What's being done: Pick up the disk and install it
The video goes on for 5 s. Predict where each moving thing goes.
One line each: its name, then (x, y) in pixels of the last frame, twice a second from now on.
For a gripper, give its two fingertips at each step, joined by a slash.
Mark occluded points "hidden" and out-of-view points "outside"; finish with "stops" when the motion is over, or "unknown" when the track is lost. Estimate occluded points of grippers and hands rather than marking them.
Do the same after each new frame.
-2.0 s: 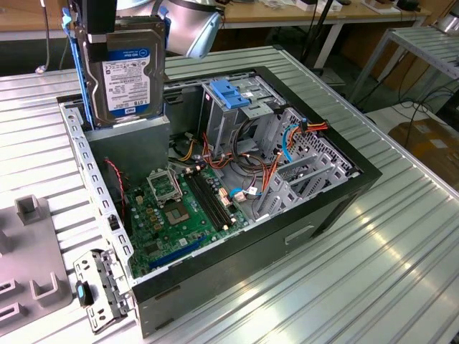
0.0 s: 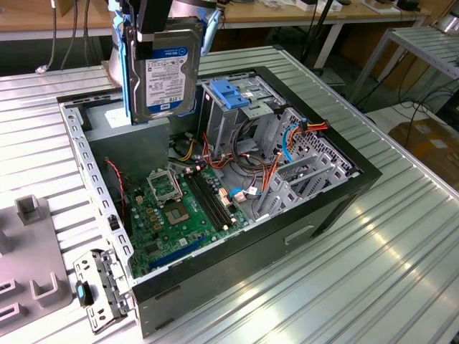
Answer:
hard disk in blue caddy: (163, 70) (168, 71) (171, 73) (172, 74) (172, 75) (173, 77) (174, 78) (175, 80) (175, 80) (183, 82) (189, 83)
gripper: (140, 49)/(147, 60) (144, 51)/(152, 62) (147, 53)/(155, 64) (147, 54)/(155, 65) (147, 54)/(156, 65) (148, 56)/(157, 67) (150, 57)/(158, 69) (150, 58)/(159, 69) (151, 59)/(159, 70) (154, 60)/(162, 72) (167, 60)/(176, 71)

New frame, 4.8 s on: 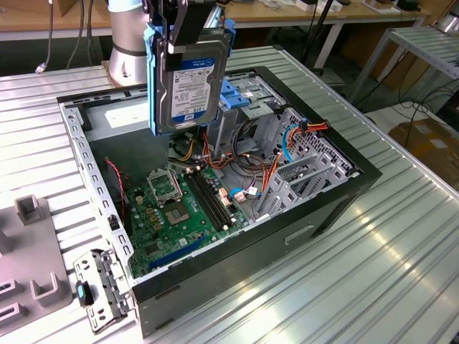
hard disk in blue caddy: (189, 82) (190, 83) (191, 84) (192, 84) (193, 85) (194, 86) (194, 88) (195, 89) stops
gripper: (167, 60)/(175, 71) (168, 60)/(177, 71) (169, 61)/(178, 72) (170, 62)/(179, 73) (171, 63)/(180, 74) (171, 63)/(180, 74) (172, 64)/(181, 75) (173, 65)/(182, 76) (173, 66)/(183, 77) stops

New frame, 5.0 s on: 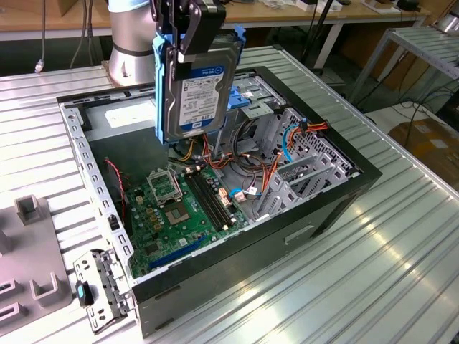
hard disk in blue caddy: (197, 92) (198, 93) (199, 94) (199, 95) (202, 97) (204, 100) (206, 102) (208, 105) (210, 107) stops
gripper: (175, 68)/(185, 79) (176, 69)/(185, 81) (177, 70)/(186, 82) (178, 71)/(187, 83) (179, 73)/(189, 85) (181, 75)/(191, 87) (184, 78)/(194, 91) (186, 82)/(196, 94) (188, 84)/(199, 97) stops

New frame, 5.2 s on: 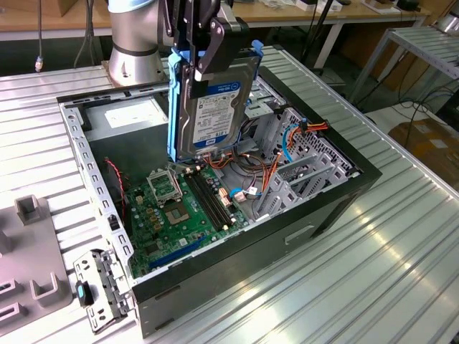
hard disk in blue caddy: (213, 108) (217, 107) (220, 107) (225, 111) (235, 119) (243, 117) (249, 116) (252, 117) (256, 118) (261, 120) (266, 121)
gripper: (191, 84)/(201, 97) (196, 83)/(206, 95) (198, 83)/(209, 95) (202, 87)/(213, 100) (214, 95)/(226, 108) (224, 93)/(236, 106) (231, 92)/(243, 105) (233, 92)/(245, 105) (236, 96)/(248, 109) (240, 100)/(252, 113) (245, 101)/(257, 114)

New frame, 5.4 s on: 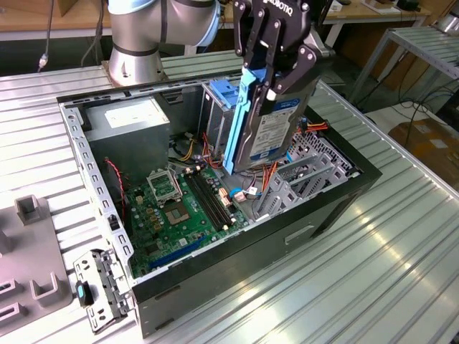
hard disk in blue caddy: (270, 123) (277, 124) (283, 127) (290, 127) (298, 125) (306, 123) (312, 124) (317, 127) (320, 128) stops
gripper: (254, 99)/(267, 112) (262, 99)/(275, 112) (270, 105)/(283, 117) (276, 104)/(290, 117) (286, 102)/(299, 115) (296, 100)/(309, 112) (301, 102)/(315, 113) (307, 105)/(320, 117) (311, 106)/(324, 118) (312, 108)/(326, 119) (314, 110)/(327, 122)

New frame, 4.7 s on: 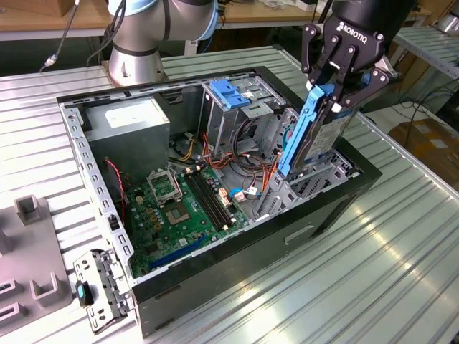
hard disk in blue caddy: (322, 130) (323, 131) (323, 132) (323, 133) (322, 134) (321, 136) (320, 139) (319, 141) (318, 143) (317, 145) (315, 148)
gripper: (313, 109)/(326, 120) (314, 111)/(327, 123) (313, 111)/(326, 123) (313, 112)/(326, 124) (313, 114)/(326, 126) (312, 116)/(324, 128) (311, 119)/(323, 131) (310, 121)/(323, 133) (309, 124)/(322, 136) (308, 127)/(321, 138) (307, 130)/(320, 142)

